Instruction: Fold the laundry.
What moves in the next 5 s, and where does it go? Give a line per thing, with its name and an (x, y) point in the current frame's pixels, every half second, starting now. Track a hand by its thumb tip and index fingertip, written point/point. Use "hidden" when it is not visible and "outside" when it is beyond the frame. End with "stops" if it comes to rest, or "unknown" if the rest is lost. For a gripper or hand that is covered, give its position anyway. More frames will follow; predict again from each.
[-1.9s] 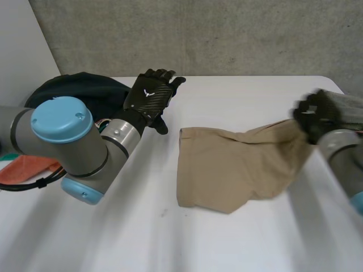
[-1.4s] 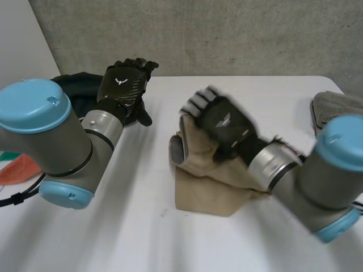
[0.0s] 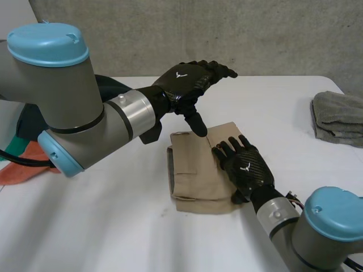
khaki shorts: (206, 170) (273, 135) (339, 100) (338, 103) (338, 107) (322, 120) (283, 149) (260, 166) (250, 160) (213, 148) (182, 147)
left robot hand: (203, 134)/(236, 75) (207, 119)/(242, 54) (212, 104)/(247, 33) (212, 113)/(248, 44) (213, 121)/(249, 55) (202, 123)/(234, 59) (174, 116)/(195, 53) (181, 135)/(200, 77) (208, 150)/(228, 108) (179, 113)/(190, 81) (152, 110)/(160, 71)
right robot hand: (235, 200)/(214, 150) outside outside outside outside outside outside (269, 141)/(255, 89) (293, 135)/(281, 95) (248, 144)/(236, 112) (215, 149)/(201, 106)

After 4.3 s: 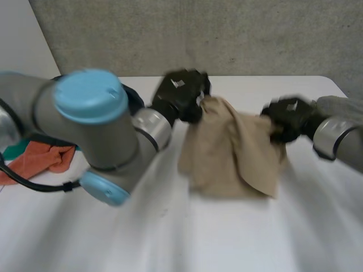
khaki shorts: (233, 150) (183, 146) (182, 148) (181, 150) (185, 122) (199, 100) (188, 136) (185, 143) (184, 143) (193, 154) (207, 178)
left robot hand: (196, 118)/(208, 92) (154, 105)/(164, 65) (148, 116)/(154, 81) (141, 126)/(144, 97) (128, 89)/(126, 59) (132, 41)/(126, 6) (137, 63)/(133, 12) (129, 124)/(130, 83) (119, 192)/(125, 170) (118, 183)/(128, 158) (129, 183)/(146, 150)
right robot hand: (273, 138)/(263, 115) (209, 154)/(196, 107) (223, 142)/(208, 103) (236, 130)/(220, 100) (261, 81)/(244, 54) (284, 24)/(276, 2) (256, 65)/(247, 20) (249, 120)/(238, 83) (249, 175)/(237, 155) (282, 185)/(262, 163) (291, 190)/(274, 168)

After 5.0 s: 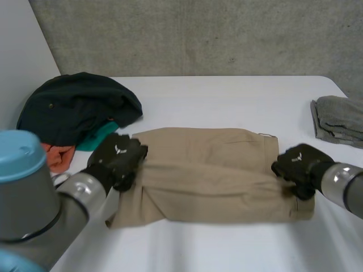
khaki shorts: (207, 178) (205, 147) (204, 149) (202, 151) (200, 154) (199, 160) (196, 162) (212, 147) (260, 109) (307, 71) (338, 72)
left robot hand: (129, 183)/(146, 150) (145, 125)/(158, 86) (143, 129)/(156, 84) (141, 132)/(154, 81) (147, 131)/(161, 74) (173, 162)/(182, 110) (187, 154)/(209, 101) (197, 129)/(231, 69) (198, 121)/(233, 58) (199, 113)/(235, 46) (203, 114)/(240, 46)
right robot hand: (291, 190)/(274, 168) (265, 128)/(254, 94) (231, 145)/(215, 114) (196, 163)/(176, 135) (182, 168)/(162, 135) (225, 164)/(213, 117) (221, 192)/(200, 146) (230, 180)/(203, 140) (263, 119)/(238, 104) (296, 58)/(273, 68) (316, 22)/(294, 46)

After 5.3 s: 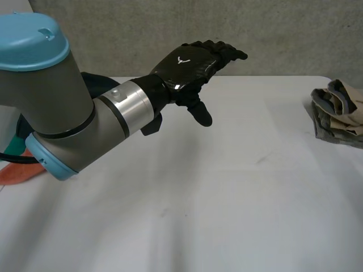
dark navy shorts: (77, 108) (77, 108) (77, 108) (97, 95) (208, 140) (202, 143) (210, 144) (220, 139) (222, 156) (221, 156) (220, 151)
left robot hand: (208, 124)/(246, 57) (218, 106)/(263, 28) (75, 90)/(92, 60) (85, 74)/(92, 55) (208, 142)/(232, 108) (141, 122)/(161, 88) (157, 142)/(166, 122) (187, 127)/(201, 100) (181, 136)/(207, 91) (141, 157)/(159, 128) (144, 153)/(158, 133)
right robot hand: outside outside (265, 136)/(244, 86) (275, 164)/(253, 116) (302, 146)/(293, 92) (280, 182)/(264, 132) (263, 166)/(246, 135) (255, 84)/(243, 55) (285, 113)/(276, 60) (267, 207)/(248, 163) (247, 209)/(233, 176)

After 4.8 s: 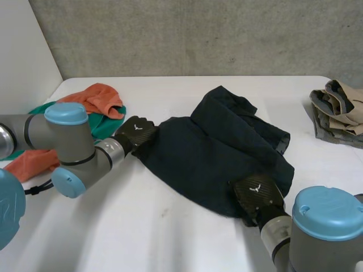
dark navy shorts: (221, 155) (219, 146) (214, 139) (217, 135) (218, 130) (190, 71) (209, 153) (218, 164) (218, 164) (218, 158) (221, 159)
left robot hand: (145, 152)/(158, 132) (144, 154)/(159, 134) (146, 153)/(162, 132) (150, 173)/(166, 146) (155, 150)/(168, 128) outside (147, 77)/(153, 56) (148, 79)/(157, 18) (159, 265)/(175, 220) (164, 227)/(177, 195) (160, 184)/(171, 157)
right robot hand: (246, 220)/(231, 186) (249, 193)/(237, 160) (267, 163)/(256, 130) (270, 145)/(259, 111) (275, 128)/(263, 96) outside (281, 88)/(275, 62) (270, 111)/(254, 63) (321, 207)/(293, 165) (298, 188)/(278, 163) (299, 169)/(282, 146)

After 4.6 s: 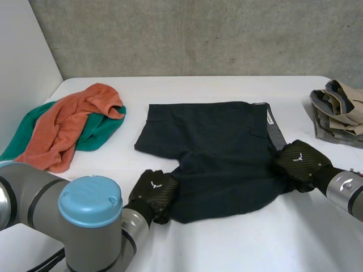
dark navy shorts: (218, 157) (222, 160) (226, 163) (227, 158) (230, 153) (236, 153) (211, 154) (208, 162) (206, 163) (204, 161) (202, 154)
left robot hand: (164, 219)/(177, 190) (159, 176)/(169, 148) (153, 132)/(162, 107) (162, 124)/(177, 88) (173, 127)/(194, 78) (173, 134)/(191, 80) (166, 135)/(181, 80) (190, 137)/(209, 82) (197, 132)/(223, 75) (200, 133)/(232, 75) (198, 141)/(233, 84)
right robot hand: (293, 185)/(275, 162) (300, 165)/(284, 142) (307, 146)/(294, 122) (307, 155)/(293, 127) (311, 165)/(296, 136) (306, 161)/(290, 135) (196, 173)/(177, 146) (243, 153)/(231, 101) (235, 189)/(214, 140) (229, 201)/(206, 159) (226, 175)/(214, 146)

